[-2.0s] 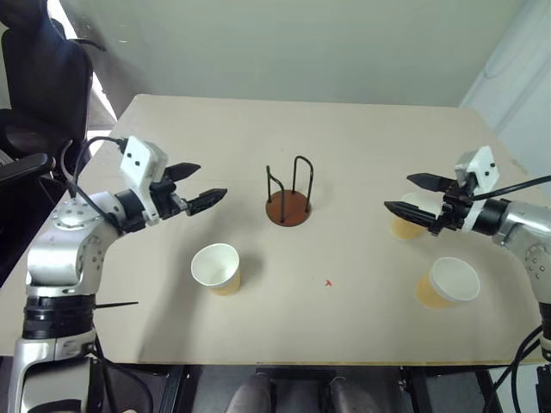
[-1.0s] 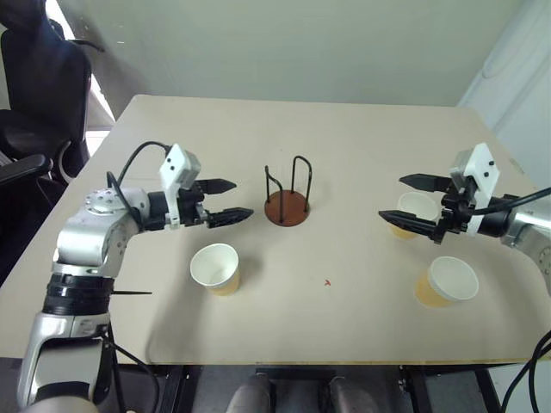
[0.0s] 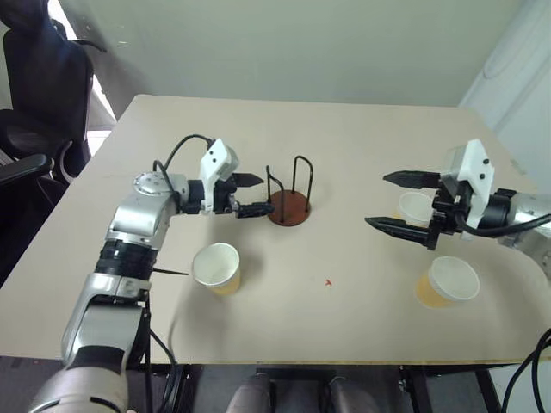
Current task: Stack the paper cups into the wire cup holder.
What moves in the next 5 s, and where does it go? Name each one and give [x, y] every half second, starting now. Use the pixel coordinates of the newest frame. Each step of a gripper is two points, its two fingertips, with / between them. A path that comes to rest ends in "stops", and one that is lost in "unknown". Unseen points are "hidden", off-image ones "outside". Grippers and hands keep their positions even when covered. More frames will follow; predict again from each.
wire cup holder with wooden base: [288, 195] [288, 195] [288, 196] [288, 197] [288, 197] [322, 210] [332, 247] [337, 250] [331, 250] stops
left gripper: [264, 181]/[275, 207] [275, 187]/[286, 215] [284, 193]/[291, 211] [290, 200]/[292, 204] [288, 201]/[290, 205] [319, 214]/[320, 218] [328, 249]/[328, 253] [335, 252]/[335, 256] [335, 237]/[336, 274] [318, 225]/[317, 265] [291, 199]/[293, 238]
right gripper: [383, 177]/[364, 219] [381, 179]/[362, 221] [379, 181]/[361, 222] [379, 182]/[361, 224] [385, 188]/[367, 228] [416, 194]/[398, 237] [443, 194]/[424, 237] [444, 191]/[424, 235] [444, 190]/[424, 234] [438, 195]/[419, 238] [433, 186]/[413, 227]

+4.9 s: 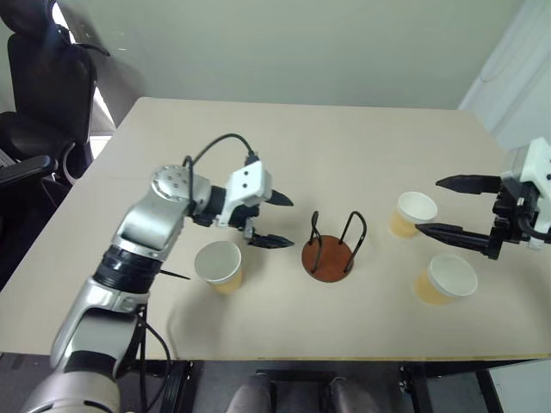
yellow paper cup: [414, 215] [414, 215] [414, 215] [414, 215] [411, 215] [398, 214] [377, 213] [356, 213] [340, 229] [331, 241] [331, 242]
left gripper: [294, 205]/[294, 244] [281, 174]/[287, 214] [273, 185]/[277, 226] [269, 187]/[273, 230] [269, 188]/[273, 230] [271, 188]/[273, 230] [271, 186]/[274, 228] [271, 184]/[274, 227] [272, 186]/[275, 227] [275, 188]/[277, 230] [283, 190]/[284, 231]
right gripper: [435, 183]/[414, 225] [426, 197]/[411, 235] [418, 199]/[408, 236] [408, 209]/[402, 236] [407, 217]/[401, 229] [396, 220]/[390, 229] [377, 223]/[372, 233] [358, 226]/[353, 237] [336, 215]/[337, 242] [358, 198]/[358, 238] [412, 222]/[408, 264]

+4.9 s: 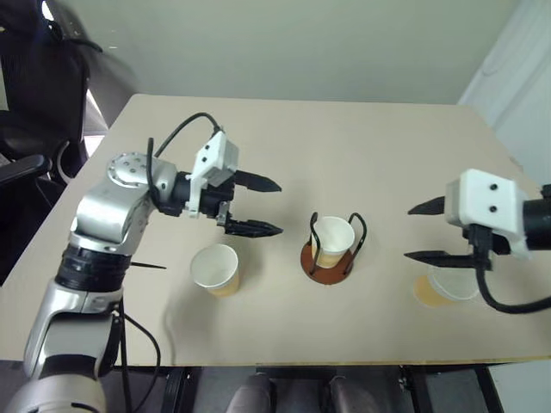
yellow paper cup: [447, 281] [447, 281] [441, 272] [434, 262] [414, 213] [371, 184] [351, 206] [345, 220] [340, 230] [336, 234] [335, 234]
left gripper: [282, 190]/[283, 231] [287, 191]/[287, 231] [286, 191]/[286, 232] [285, 192]/[285, 233] [285, 191]/[284, 233] [284, 192]/[284, 233] [284, 191]/[283, 233] [278, 191]/[277, 233] [264, 190]/[263, 235] [245, 206]/[242, 256] [224, 231]/[218, 283]
right gripper: [407, 213]/[403, 255] [432, 262]/[429, 301] [429, 264]/[425, 291] [426, 266]/[421, 281] [410, 225]/[402, 236] [372, 198]/[363, 210] [354, 219]/[348, 230] [344, 214]/[340, 233] [331, 180]/[325, 218] [335, 174]/[332, 223] [352, 182]/[355, 234]

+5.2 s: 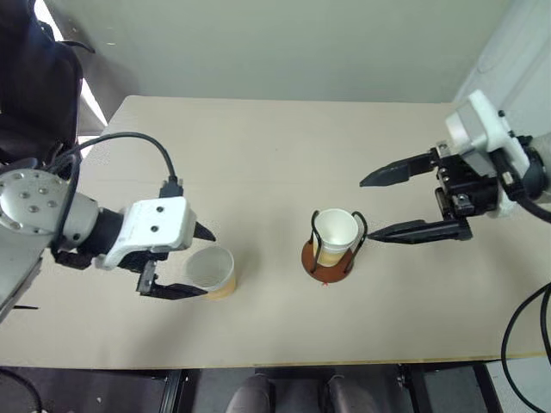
yellow paper cup: [216, 269] [216, 269] [216, 269] [216, 269] [213, 268] [238, 227] [268, 205] [296, 186] [325, 180] [338, 196] [341, 212]
left gripper: [216, 240]/[208, 293] [213, 250]/[203, 301] [214, 258]/[202, 307] [216, 271]/[207, 300] [207, 277]/[208, 285] [231, 239]/[232, 248] [258, 213]/[262, 224] [284, 191]/[288, 205] [312, 182]/[316, 197] [325, 197]/[327, 213] [333, 206]/[326, 223]
right gripper: [359, 184]/[365, 237] [358, 189]/[366, 242] [357, 193]/[367, 246] [356, 190]/[363, 243] [358, 199]/[364, 249] [392, 182]/[392, 225] [390, 187]/[390, 230] [391, 190]/[388, 233] [398, 184]/[391, 230] [423, 149]/[409, 204] [428, 151]/[414, 206]

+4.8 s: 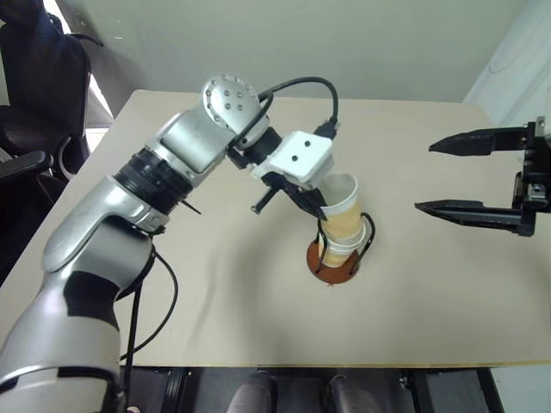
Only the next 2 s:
yellow paper cup: [339, 206] [344, 221] [342, 226] stops
left gripper: [327, 206]/[327, 220] [341, 206]/[325, 228] [335, 172]/[320, 212] [237, 156]/[251, 183] [158, 167]/[191, 174]
right gripper: [428, 149]/[414, 205] [428, 153]/[415, 208] [428, 149]/[412, 196] [435, 156]/[411, 179] [445, 167]/[417, 175]

